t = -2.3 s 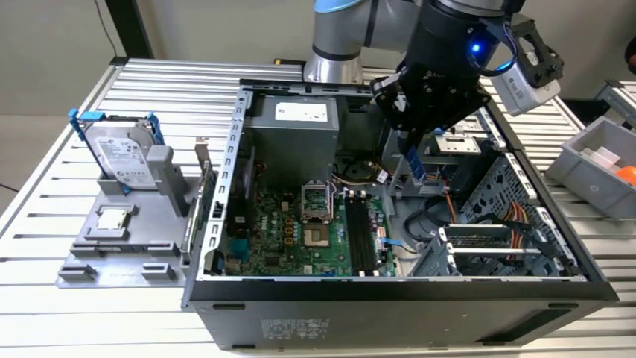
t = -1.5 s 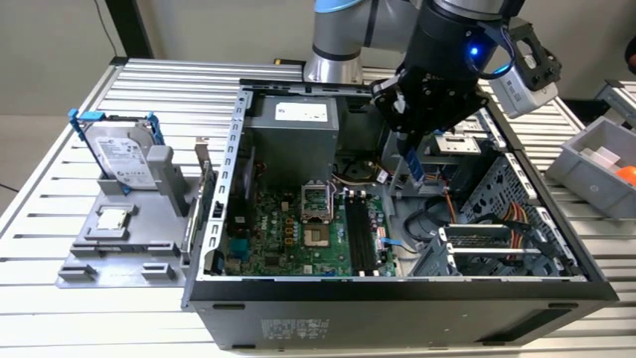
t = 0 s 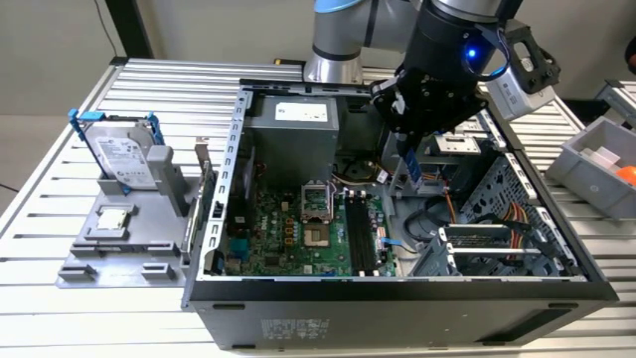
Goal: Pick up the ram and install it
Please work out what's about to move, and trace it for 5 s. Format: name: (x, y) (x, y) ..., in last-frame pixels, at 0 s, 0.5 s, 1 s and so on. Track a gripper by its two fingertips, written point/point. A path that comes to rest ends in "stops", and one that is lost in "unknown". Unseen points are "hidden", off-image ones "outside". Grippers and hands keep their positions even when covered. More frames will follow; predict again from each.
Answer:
blue RAM stick: (404, 154) (404, 156) (403, 158) (402, 160) (402, 163) (401, 165) (400, 168) stops
gripper: (405, 151)/(405, 151) (405, 152)/(405, 152) (404, 154)/(404, 154) (403, 156)/(403, 156) (402, 159)/(402, 159) (401, 162)/(401, 162) (400, 164)/(400, 164) stops

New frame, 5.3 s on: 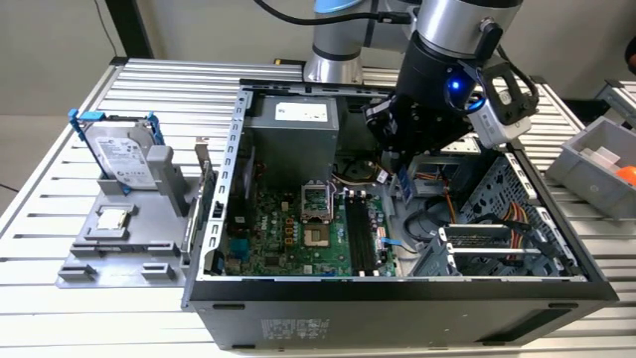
blue RAM stick: (397, 172) (397, 173) (397, 174) (397, 175) (397, 177) (396, 179) (396, 181) (395, 182) (394, 183) stops
gripper: (398, 168)/(398, 168) (398, 169)/(398, 169) (398, 169)/(398, 169) (398, 170)/(398, 170) (397, 173)/(397, 173) (397, 175)/(397, 175) (396, 176)/(396, 176) (396, 178)/(396, 178) stops

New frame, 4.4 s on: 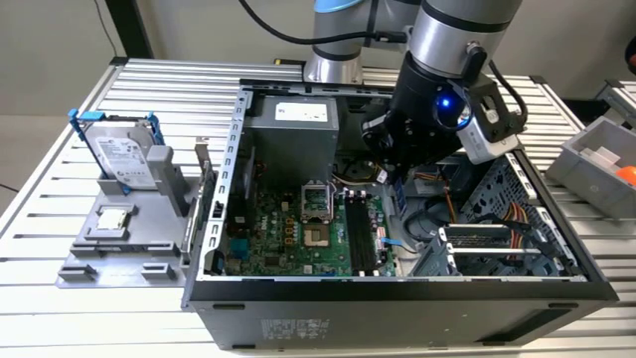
blue RAM stick: (394, 185) (393, 187) (393, 189) (393, 190) (392, 193) (391, 196) (389, 200) (388, 204) stops
gripper: (395, 179)/(395, 179) (394, 182)/(394, 182) (394, 183)/(394, 183) (393, 184)/(393, 184) (392, 187)/(392, 187) (391, 191)/(391, 191) (390, 194)/(390, 194) (389, 200)/(389, 200) stops

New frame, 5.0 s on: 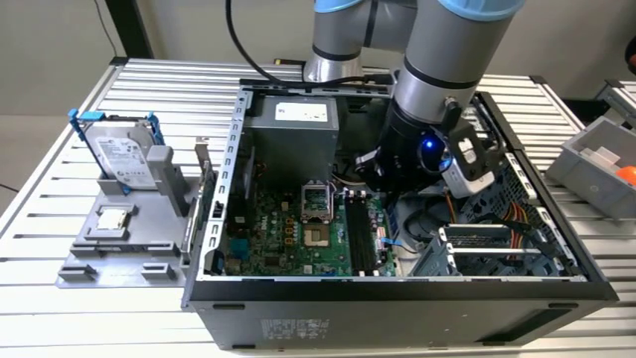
blue RAM stick: (387, 209) (386, 210) (385, 213) (383, 215) (382, 218) (382, 220) (381, 221) stops
gripper: (387, 203)/(387, 203) (386, 205)/(386, 205) (385, 208)/(385, 208) (384, 211)/(384, 211) (383, 213)/(383, 213) (383, 215)/(383, 215) (382, 216)/(382, 216) stops

